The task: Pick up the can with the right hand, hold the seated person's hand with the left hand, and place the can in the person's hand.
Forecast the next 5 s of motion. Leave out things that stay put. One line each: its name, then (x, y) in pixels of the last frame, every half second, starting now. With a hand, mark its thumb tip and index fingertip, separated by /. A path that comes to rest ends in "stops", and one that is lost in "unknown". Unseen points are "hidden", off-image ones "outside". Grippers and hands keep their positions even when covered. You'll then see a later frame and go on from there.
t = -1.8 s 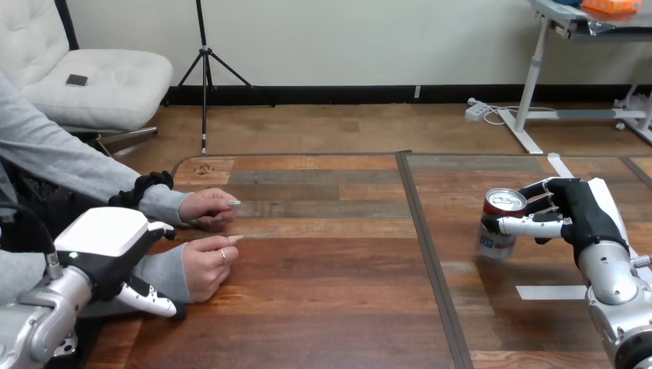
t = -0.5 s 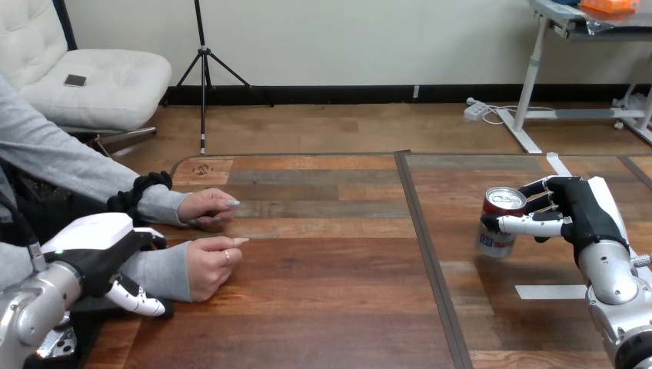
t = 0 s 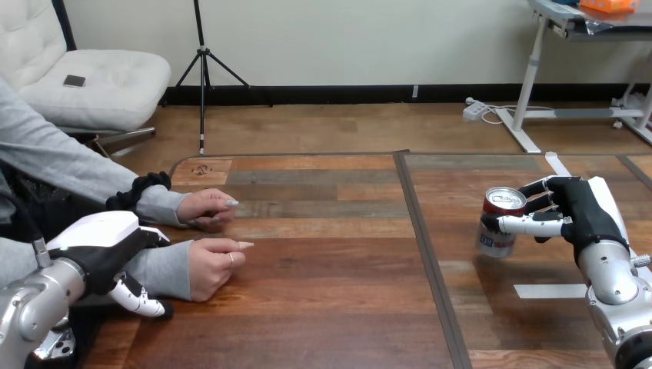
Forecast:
left robot hand: (169, 312)/(168, 245) (168, 313)/(170, 246) (165, 314)/(167, 247) (160, 313)/(163, 247) (158, 312)/(160, 246) (157, 309)/(159, 245) (156, 306)/(158, 242) (160, 303)/(158, 240) (161, 295)/(156, 236) (161, 287)/(153, 232) (163, 278)/(152, 224)

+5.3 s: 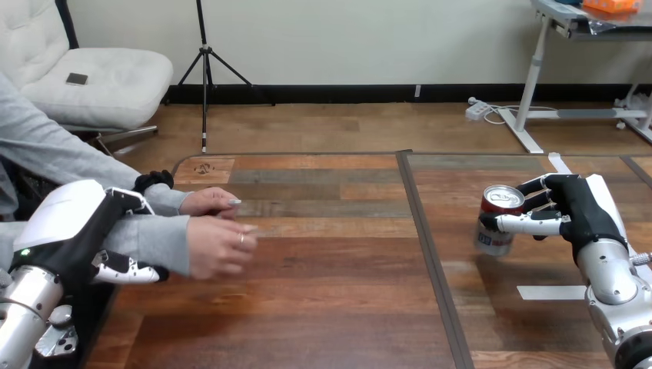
red and white Bavaria can: (498, 220) (498, 220) (498, 220) (498, 220) (498, 220) (496, 220) (493, 218) (488, 218) (479, 219) (469, 219) (455, 218)
left robot hand: (167, 273)/(155, 219) (171, 272)/(158, 217) (175, 272)/(161, 215) (177, 270)/(163, 213) (179, 268)/(164, 212) (185, 266)/(168, 210) (196, 263)/(176, 207) (212, 263)/(192, 208) (233, 264)/(214, 210) (254, 266)/(236, 211) (267, 268)/(249, 214)
right robot hand: (480, 218)/(513, 190) (480, 218)/(513, 190) (480, 218)/(513, 190) (480, 218)/(513, 189) (479, 217)/(512, 189) (477, 217)/(510, 188) (475, 216)/(507, 188) (471, 216)/(502, 188) (461, 216)/(493, 188) (452, 216)/(484, 188) (438, 215)/(469, 186)
human hand (nearer, with ring) on the right: (257, 227)/(252, 247) (262, 224)/(258, 244) (268, 220)/(264, 241) (271, 217)/(274, 237) (272, 215)/(288, 235) (275, 215)/(299, 238) (282, 211)/(308, 234) (295, 210)/(324, 233) (315, 208)/(347, 237) (335, 207)/(371, 240) (347, 207)/(385, 246)

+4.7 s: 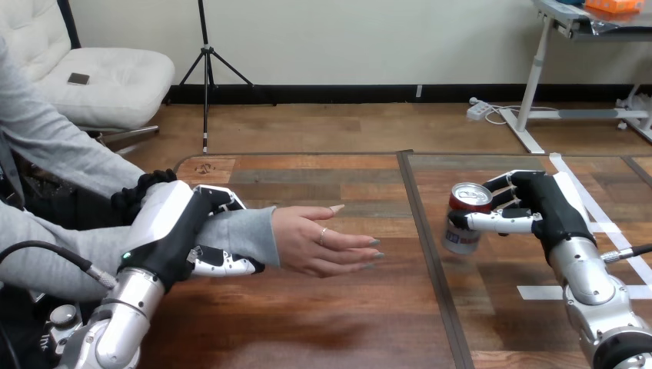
red and white Bavaria can: (466, 219) (448, 217) (432, 215) (422, 214) (414, 213) (404, 212) (391, 209) (375, 210) (362, 206) (355, 201) (352, 198)
left robot hand: (263, 266)/(244, 212) (270, 269)/(252, 216) (276, 272)/(258, 219) (278, 272)/(261, 219) (278, 272)/(261, 219) (278, 272)/(262, 219) (279, 272)/(262, 219) (280, 272)/(262, 219) (280, 272)/(263, 219) (280, 271)/(262, 218) (279, 266)/(260, 215)
right robot hand: (448, 216)/(480, 188) (431, 215)/(463, 185) (417, 214)/(448, 182) (408, 214)/(437, 181) (400, 214)/(428, 180) (390, 213)/(417, 177) (377, 211)/(403, 174) (361, 212)/(387, 172) (348, 210)/(373, 169) (340, 206)/(364, 163) (337, 205)/(360, 160)
human hand (nearer, with ring) on the right: (343, 206)/(380, 242) (350, 207)/(388, 249) (354, 207)/(395, 257) (353, 205)/(399, 261) (352, 205)/(399, 260) (352, 206)/(398, 260) (351, 205)/(397, 259) (349, 203)/(396, 256) (346, 204)/(395, 251) (344, 203)/(389, 237) (342, 199)/(379, 229)

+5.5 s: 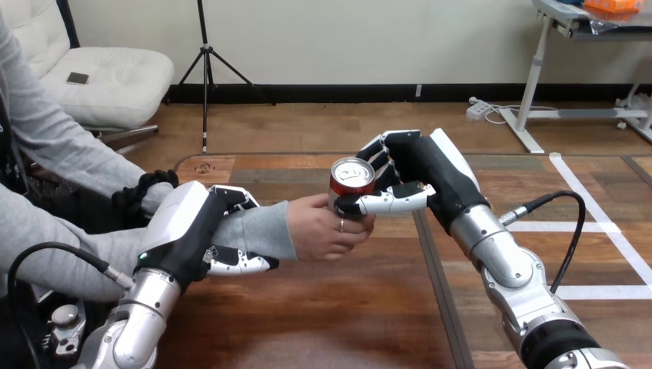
red and white Bavaria can: (350, 195) (348, 193) (346, 193) (344, 194) (343, 193) (342, 189) (340, 186) (341, 185) (343, 185) (343, 190) (341, 197)
left robot hand: (278, 262)/(258, 211) (276, 259)/(256, 207) (275, 259)/(254, 206) (274, 258)/(252, 206) (273, 256)/(252, 204) (272, 253)/(251, 202) (272, 250)/(250, 200) (272, 249)/(250, 199) (273, 249)/(251, 198) (271, 253)/(250, 201) (272, 262)/(254, 204)
right robot hand: (335, 204)/(358, 157) (332, 203)/(354, 155) (331, 203)/(352, 155) (330, 203)/(350, 157) (332, 198)/(349, 157) (339, 178)/(348, 155) (347, 159)/(347, 152) (356, 147)/(342, 149) (364, 143)/(340, 144) (379, 134)/(360, 130) (410, 125)/(379, 114)
human hand (nearer, with ring) on the right: (340, 196)/(370, 223) (338, 191)/(366, 222) (336, 191)/(364, 223) (334, 193)/(363, 224) (333, 193)/(363, 222) (333, 191)/(365, 215) (332, 189)/(367, 209) (332, 188)/(368, 207) (333, 188)/(369, 208) (333, 192)/(370, 212) (330, 200)/(368, 218)

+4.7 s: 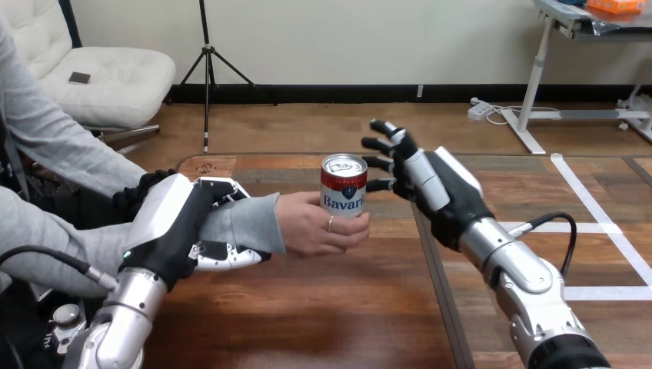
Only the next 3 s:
red and white Bavaria can: (343, 192) (339, 200) (335, 200) (331, 201) (321, 222) (304, 244) (288, 252)
left robot hand: (270, 255)/(250, 203) (274, 266)/(258, 205) (281, 247)/(260, 186) (288, 228)/(261, 168) (283, 231)/(258, 175) (275, 234)/(257, 182) (270, 230)/(259, 180)
right robot hand: (391, 130)/(371, 123) (422, 121)/(384, 108) (448, 130)/(396, 111) (474, 139)/(408, 115) (493, 161)/(418, 130) (504, 187)/(421, 152) (504, 203)/(418, 168)
human hand (nearer, with ring) on the right: (332, 194)/(370, 214) (329, 205)/(367, 220) (325, 204)/(362, 220) (321, 203)/(358, 220) (310, 225)/(346, 243) (292, 247)/(327, 265) (277, 255)/(311, 271)

